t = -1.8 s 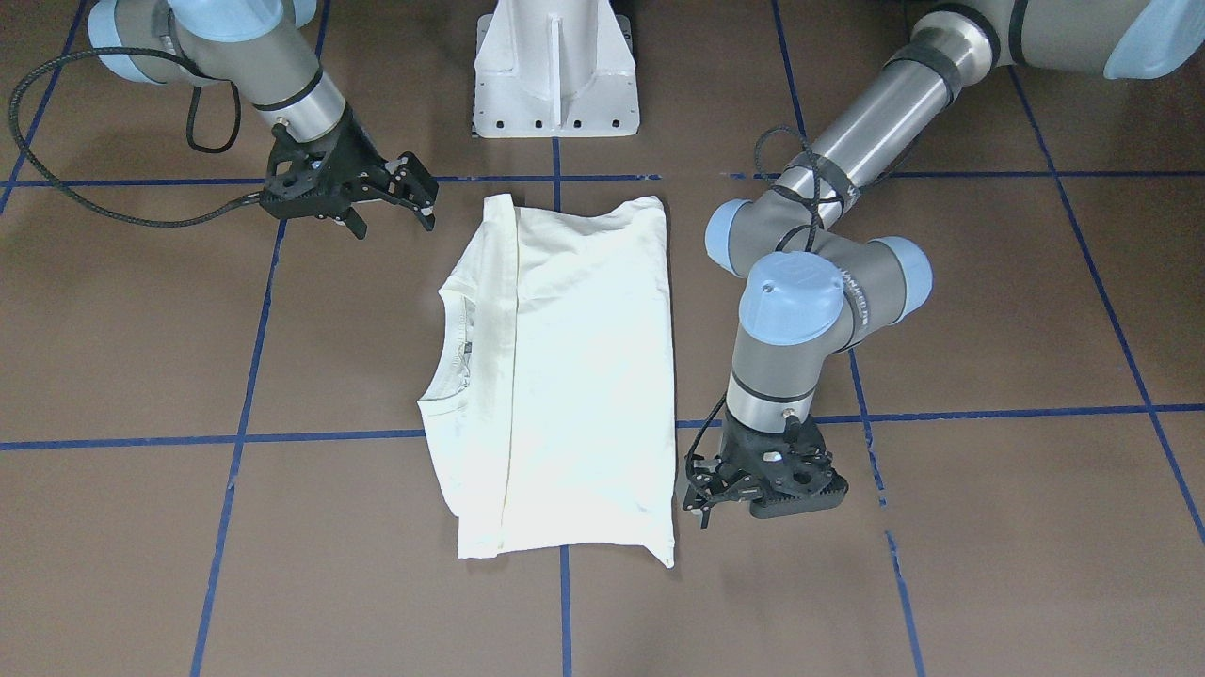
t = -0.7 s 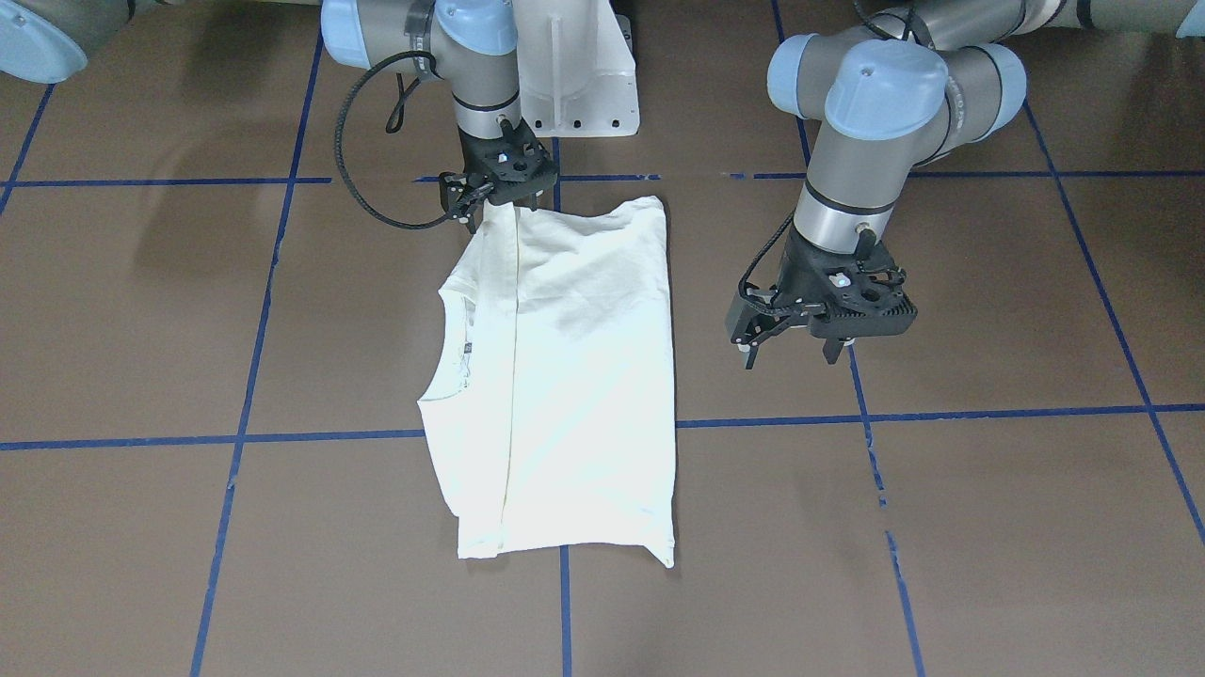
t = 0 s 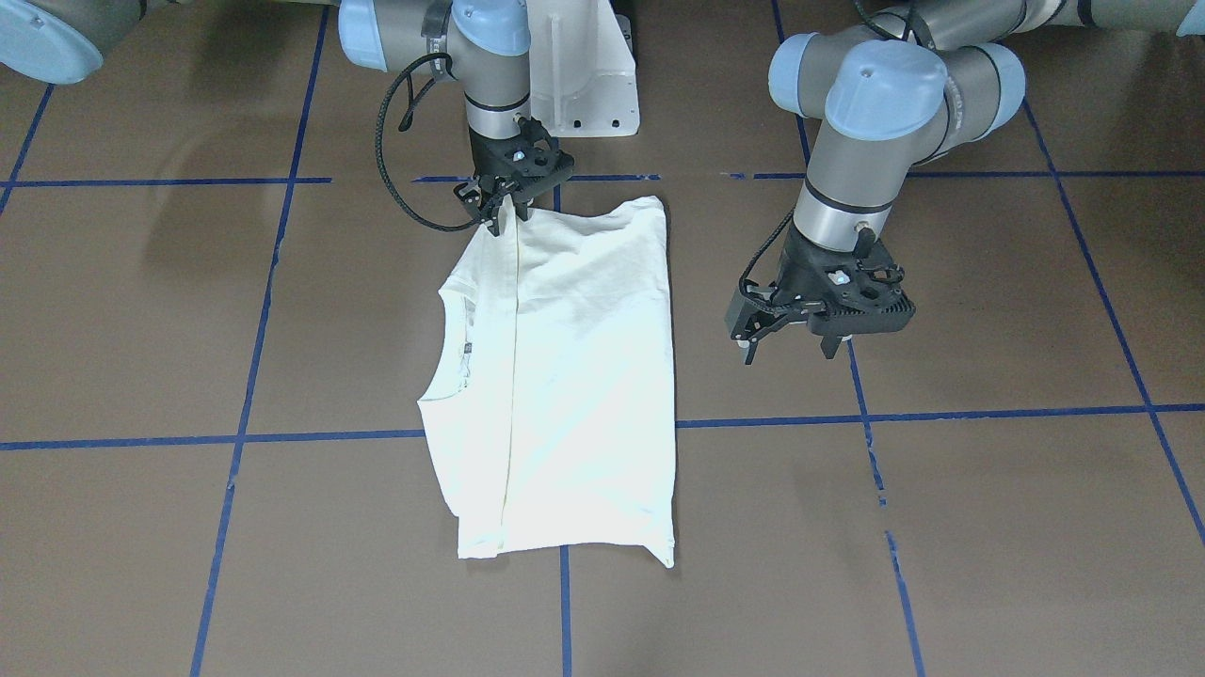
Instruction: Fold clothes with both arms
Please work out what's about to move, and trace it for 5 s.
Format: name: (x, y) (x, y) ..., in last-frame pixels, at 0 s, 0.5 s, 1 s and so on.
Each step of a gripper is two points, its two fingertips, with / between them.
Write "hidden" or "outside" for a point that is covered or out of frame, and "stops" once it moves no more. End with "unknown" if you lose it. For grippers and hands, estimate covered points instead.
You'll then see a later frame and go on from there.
white T-shirt: (559, 380) (559, 380) (554, 375) (545, 369) (536, 362) stops
robot's left gripper: (822, 359)/(747, 364) (822, 359)/(747, 364) (819, 358)/(743, 362) (813, 356)/(739, 361) (810, 357)/(736, 362) (806, 357)/(732, 361) (805, 357)/(730, 361) (806, 357)/(732, 361) (805, 357)/(730, 360) (797, 351)/(722, 353) (780, 335)/(705, 334)
robot's right gripper: (520, 222)/(499, 234) (517, 224)/(503, 231) (503, 237)/(503, 238) (453, 246)/(453, 247) (415, 228)/(415, 228) (417, 229)/(389, 235) (447, 295)/(379, 307) (462, 335)/(395, 346) (457, 345)/(390, 355) (414, 363)/(345, 374) (355, 389)/(279, 402)

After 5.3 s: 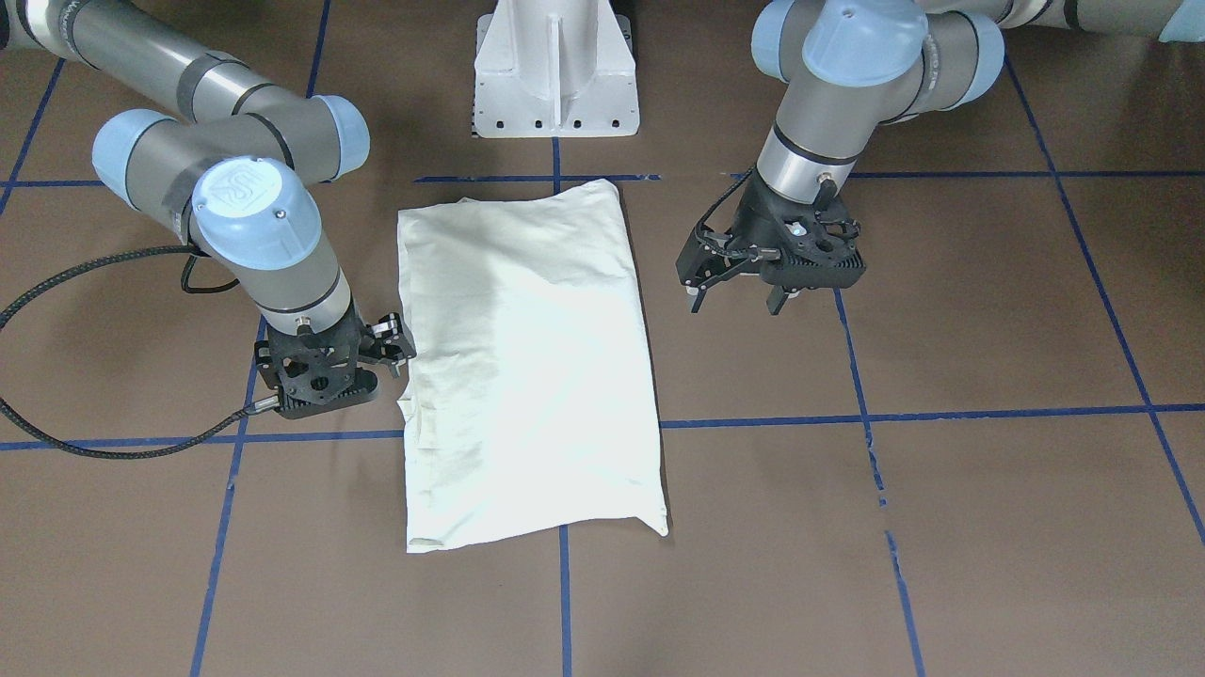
robot's left gripper: (765, 313)/(691, 310) (673, 233)/(612, 241) (630, 193)/(578, 206) (633, 193)/(586, 206) (630, 197)/(584, 210) (622, 204)/(583, 215) (597, 205)/(594, 206) (592, 191)/(588, 192) stops
robot's right gripper: (391, 377)/(314, 394) (419, 315)/(344, 330) (450, 262)/(378, 275) (461, 251)/(389, 265) (461, 252)/(390, 265) (460, 252)/(389, 265) (459, 253)/(388, 265) (471, 248)/(402, 251) (487, 230)/(433, 213) (479, 224)/(430, 202) (473, 223)/(425, 200)

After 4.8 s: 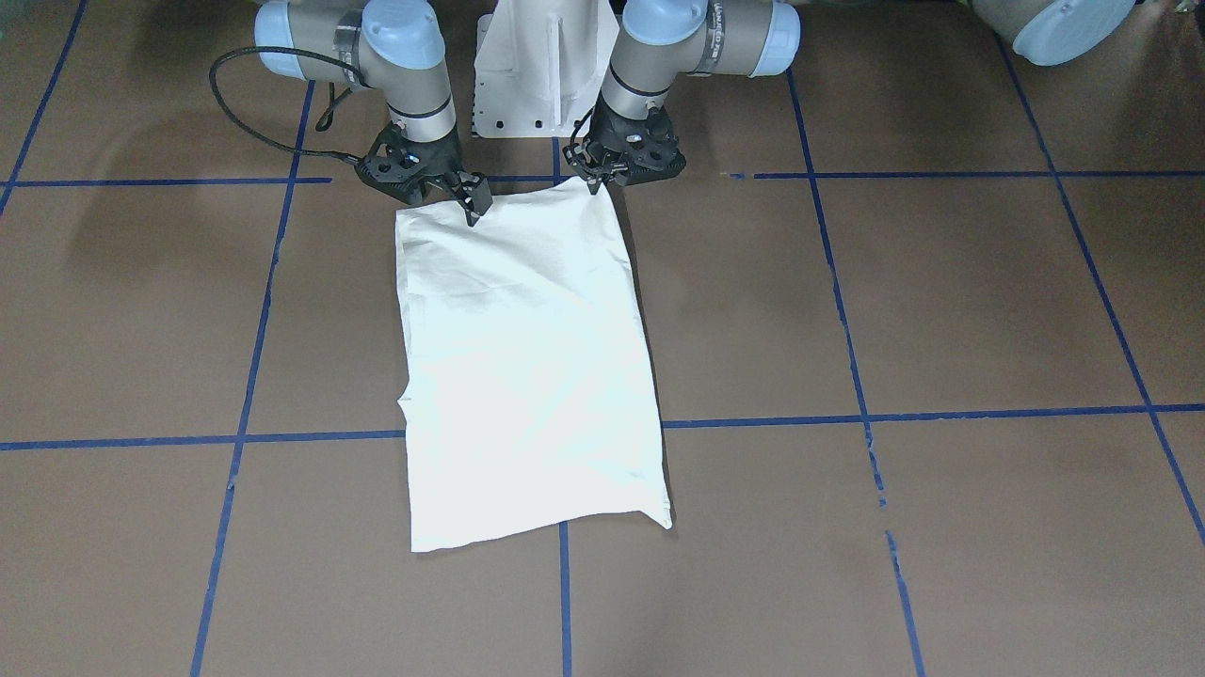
white T-shirt: (527, 363) (527, 363) (527, 363) (529, 356) (535, 331) (541, 306) (545, 314) (547, 348) (549, 382) (550, 397) (550, 397)
robot's left gripper: (593, 192)/(589, 193) (593, 193)/(590, 194) (593, 194)/(590, 195) (593, 194)/(590, 195) (605, 179)/(602, 179) (608, 131)/(605, 132) (604, 160)/(601, 160) (607, 297)/(603, 297) (646, 389)/(641, 390) (678, 431)/(632, 440) (730, 399)/(666, 408)
robot's right gripper: (473, 223)/(424, 200) (470, 222)/(432, 203) (463, 220)/(445, 212) (460, 220)/(458, 219) (470, 201)/(468, 200) (496, 148)/(494, 148) (484, 199)/(482, 198) (478, 307)/(476, 306) (489, 408)/(487, 406) (476, 448)/(441, 427) (514, 412)/(452, 386)

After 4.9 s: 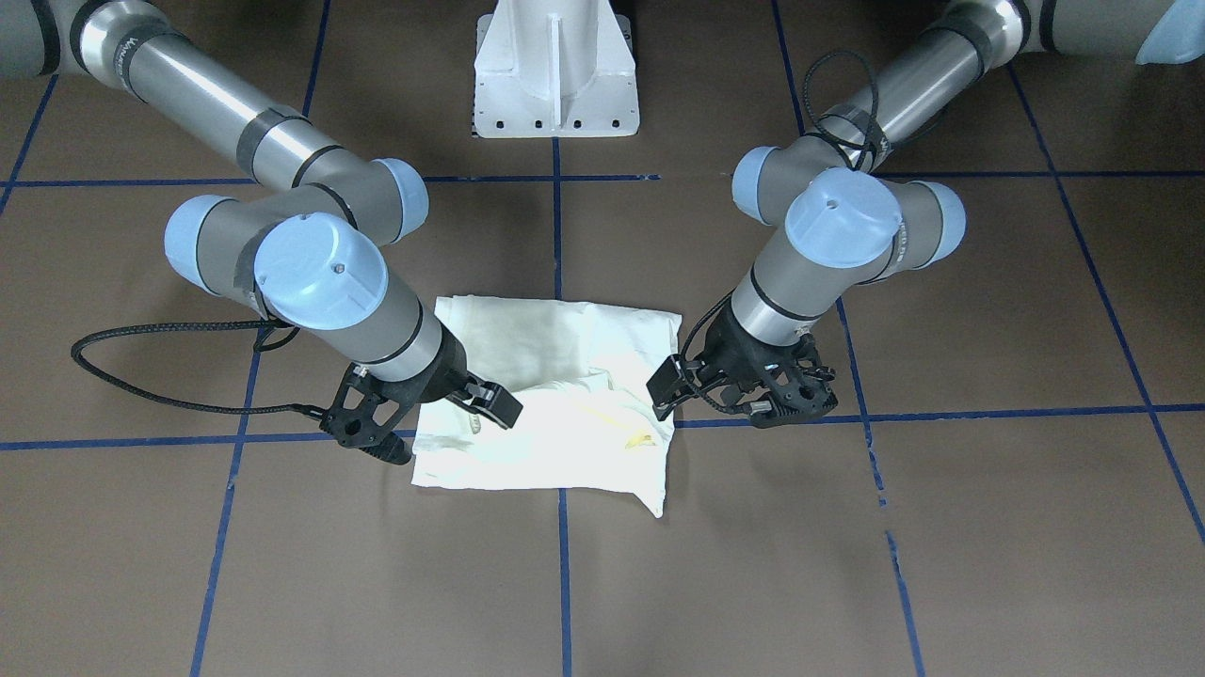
robot's left gripper: (721, 408)/(657, 418) (748, 380)/(684, 387) (763, 372)/(699, 379) (768, 369)/(704, 375) (768, 366)/(704, 372) (835, 356)/(769, 355) (1143, 360)/(1054, 350) outside outside outside outside
robot's right gripper: (504, 426)/(442, 398) (553, 346)/(487, 331) (578, 343)/(513, 340) (573, 424)/(505, 424) (555, 480)/(483, 482) (473, 533)/(389, 542) (157, 555)/(54, 577) outside outside outside outside

